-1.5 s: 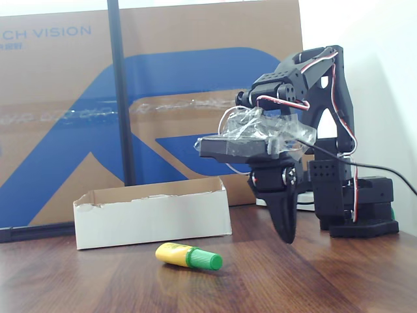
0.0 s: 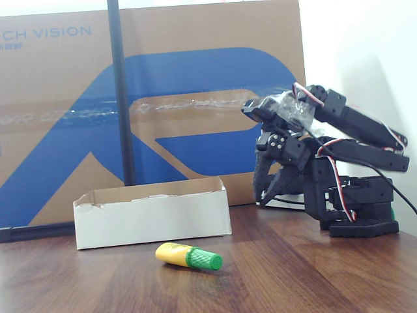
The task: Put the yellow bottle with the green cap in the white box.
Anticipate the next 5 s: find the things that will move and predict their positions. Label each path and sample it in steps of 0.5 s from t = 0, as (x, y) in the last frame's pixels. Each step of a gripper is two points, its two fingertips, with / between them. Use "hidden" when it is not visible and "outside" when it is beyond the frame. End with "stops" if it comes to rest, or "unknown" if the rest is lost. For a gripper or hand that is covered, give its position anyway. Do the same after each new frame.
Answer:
yellow bottle with green cap: (188, 256) (188, 256) (188, 256) (188, 256) (187, 257) (185, 257) (183, 258) (188, 247) (186, 210) (180, 178) (174, 175)
black robot gripper: (258, 203)/(262, 206) (254, 178)/(260, 182) (236, 189)/(249, 193) (215, 210)/(235, 213) (199, 227)/(224, 228) (187, 242)/(215, 242) (174, 257)/(206, 255) (185, 264)/(206, 261) (184, 232)/(199, 233) (173, 196)/(187, 201) (164, 189)/(177, 195)

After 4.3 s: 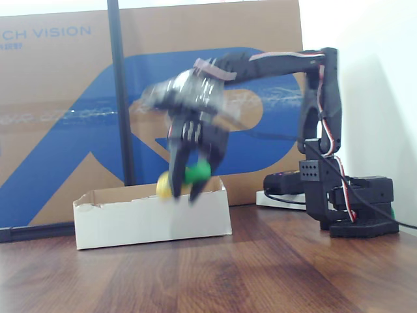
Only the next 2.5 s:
yellow bottle with green cap: (182, 179) (176, 176) (170, 173) (164, 170) hidden hidden
black robot gripper: (177, 199)/(192, 203) (167, 192)/(181, 197) (158, 185)/(170, 192) (149, 179)/(160, 186) (166, 168)/(173, 174) (183, 156)/(186, 162)

